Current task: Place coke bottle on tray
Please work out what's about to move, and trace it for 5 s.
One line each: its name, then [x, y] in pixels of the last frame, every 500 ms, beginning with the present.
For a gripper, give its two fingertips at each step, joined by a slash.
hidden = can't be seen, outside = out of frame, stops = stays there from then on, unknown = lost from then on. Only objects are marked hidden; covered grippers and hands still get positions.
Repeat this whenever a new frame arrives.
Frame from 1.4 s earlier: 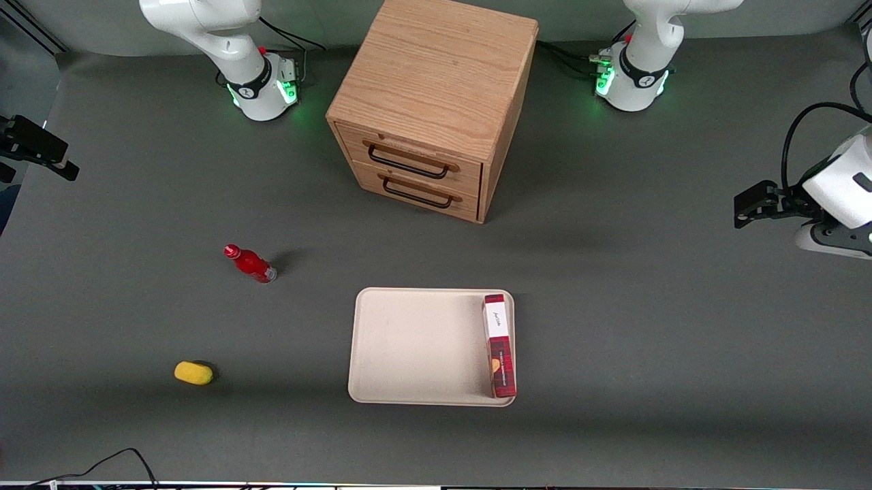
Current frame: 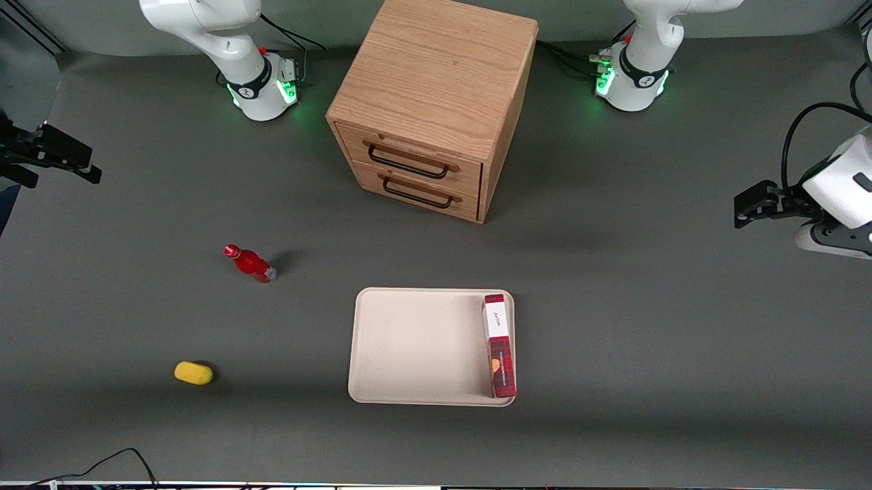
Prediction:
red coke bottle: [252, 264] [252, 264] [252, 264] [252, 264] [252, 264] [252, 264] [252, 264] [252, 264] [252, 264] [252, 264] [232, 249]
gripper: [41, 183]/[99, 179] [62, 178]/[119, 172] [66, 179]/[121, 173] [123, 214]/[171, 208] [186, 242]/[227, 238] [209, 268]/[247, 264] [216, 262]/[253, 258] [221, 258]/[253, 255] [228, 257]/[246, 255] [230, 256]/[243, 255] [213, 242]/[227, 240]

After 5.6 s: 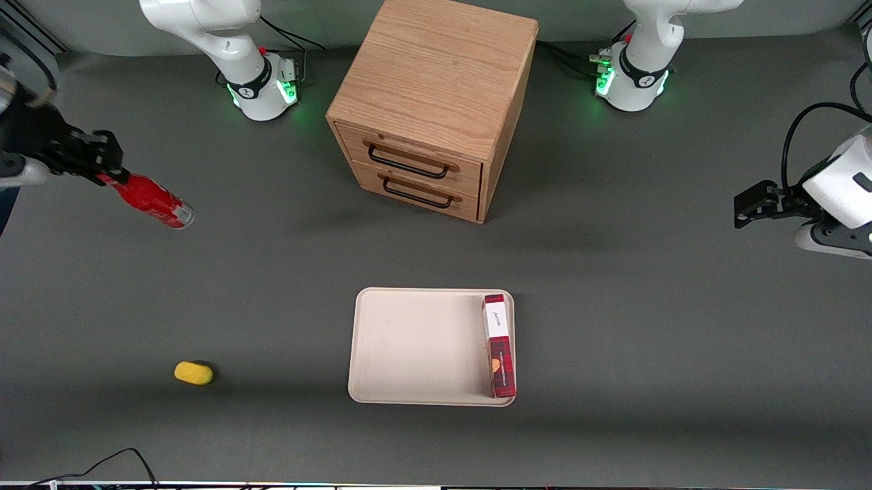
red coke bottle: [151, 200] [155, 238] [261, 302] [317, 345] [350, 361] [370, 366] stops
gripper: [107, 181]/[125, 179] [115, 226]/[133, 225] [238, 294]/[256, 294] [295, 339]/[311, 339] [343, 357]/[358, 355] [351, 358]/[365, 357] [354, 356]/[372, 354] [329, 355]/[372, 351] [266, 311]/[315, 310] [136, 232]/[191, 233] [19, 187]/[75, 189]

